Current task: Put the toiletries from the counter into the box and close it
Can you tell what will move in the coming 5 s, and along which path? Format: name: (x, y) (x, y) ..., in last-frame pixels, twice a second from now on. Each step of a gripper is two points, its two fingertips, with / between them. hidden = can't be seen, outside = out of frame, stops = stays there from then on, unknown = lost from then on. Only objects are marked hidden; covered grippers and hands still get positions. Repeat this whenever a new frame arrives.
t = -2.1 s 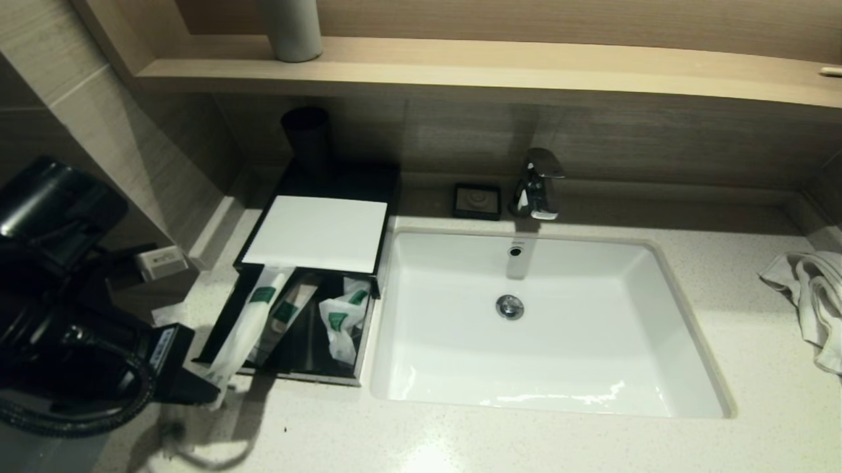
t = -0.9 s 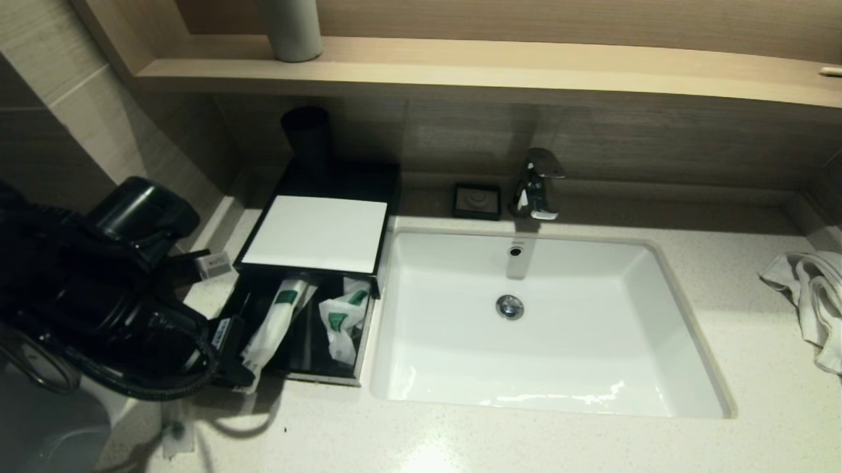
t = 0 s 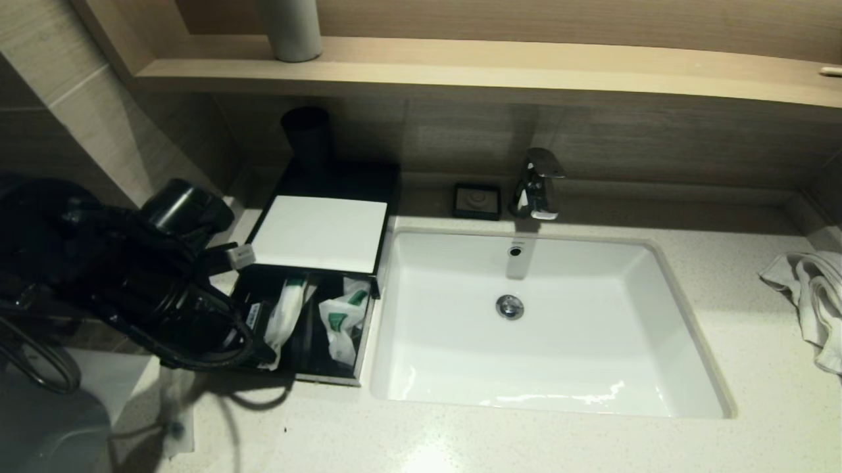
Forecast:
robot's left gripper: (267, 360)/(269, 360) (270, 354)/(271, 354) (276, 343)/(277, 343) (279, 342)/(280, 342) (284, 335)/(285, 335) (274, 333)/(294, 330) (257, 321)/(307, 314) (237, 299)/(292, 288) (196, 312)/(199, 312) (166, 371)/(168, 370) (154, 420)/(156, 418)

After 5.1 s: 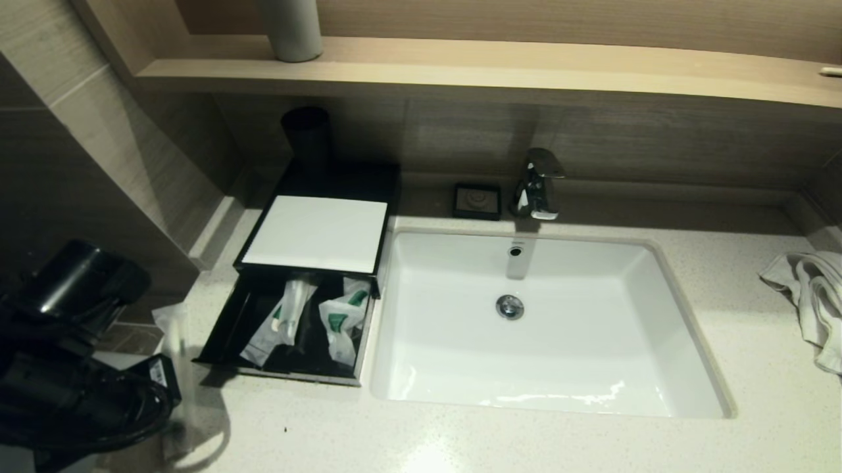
robot's left gripper: (157, 421)/(159, 419) (164, 419)/(166, 418) (162, 419)/(164, 418) (162, 418)/(164, 417) (140, 426)/(183, 405) (126, 439)/(200, 401) (122, 447)/(206, 403) (132, 450)/(217, 403) (125, 454)/(212, 405) (127, 452)/(212, 402) (140, 444)/(197, 411)

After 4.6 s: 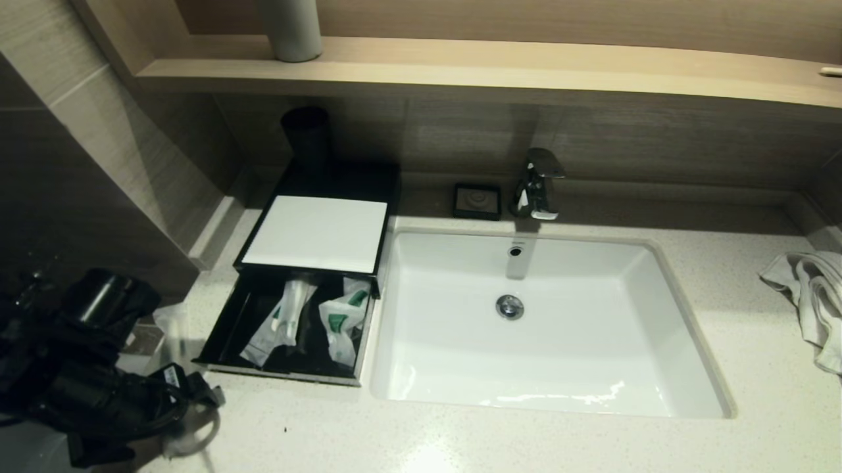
long translucent toothbrush packet: (175, 380) (175, 380) (175, 377) (166, 362) (160, 346) (161, 331) (171, 328) (181, 333) (193, 337) (207, 336) (221, 335)
robot's left gripper: (126, 453)/(212, 403) (145, 442)/(193, 414) (168, 429)/(170, 428) (160, 419)/(162, 417) (143, 401)/(145, 399) (132, 389)/(134, 389) (130, 394)/(133, 394) (132, 392)/(134, 392) (132, 397)/(134, 397) (156, 390)/(158, 390) (183, 378)/(185, 377)

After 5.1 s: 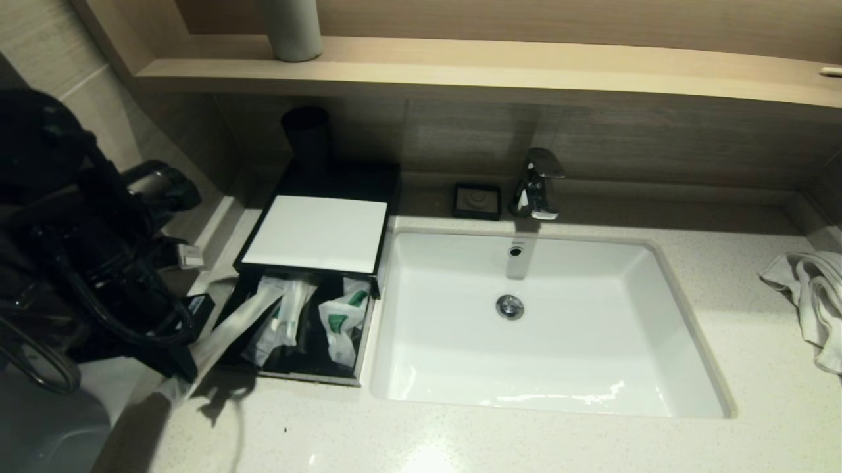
long translucent toothbrush packet: (222, 335) (236, 328) (247, 322) (255, 317) (261, 314) stops
robot's left gripper: (186, 377)/(189, 377) (210, 360)/(212, 360) (227, 350)/(229, 350) (242, 336)/(244, 336) (252, 331)/(254, 330) (261, 325)/(263, 324) (264, 322)/(266, 321) (256, 323)/(278, 316) (237, 323)/(291, 305) (222, 318)/(292, 295) (214, 347)/(252, 336)

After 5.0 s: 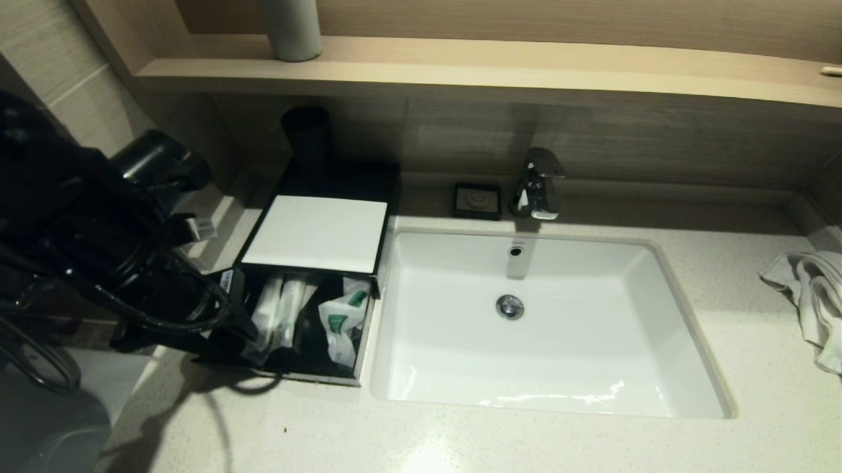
long white packet with green label: (288, 313) (288, 313) (288, 313) (288, 313) (288, 313) (289, 309) (292, 300) (294, 293) (295, 292) (295, 292) hidden
long translucent toothbrush packet: (264, 318) (264, 318) (264, 318) (264, 318) (264, 318) (267, 312) (270, 301) (273, 294) stops
black box drawer: (293, 323) (293, 323) (293, 323) (293, 323) (293, 323) (294, 318) (298, 308) (301, 300) stops
crumpled white and green sachet: (341, 327) (341, 327) (341, 327) (341, 327) (341, 327) (341, 325) (339, 320) (343, 312) stops
robot's left gripper: (214, 347)/(252, 336) (217, 380)/(219, 380) (222, 394)/(224, 393) (233, 391)/(235, 391) (244, 385)/(246, 384) (255, 374)/(257, 374) (263, 360)/(265, 360) (269, 348)/(271, 348) (257, 346)/(259, 346) (266, 309)/(268, 308) (314, 293)/(316, 292)

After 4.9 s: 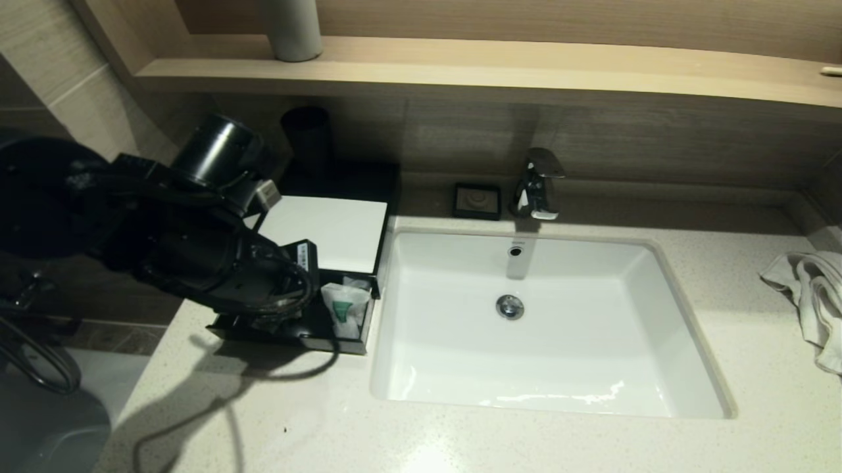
robot's left gripper: (309, 291)/(311, 291) (345, 301)/(347, 301) (352, 308)/(353, 307) (349, 309)/(351, 309) (341, 310)/(343, 309) (330, 305)/(332, 305) (322, 294)/(323, 293) (318, 280)/(320, 279) (309, 292)/(311, 292) (314, 303)/(316, 302) (318, 311)/(320, 311)

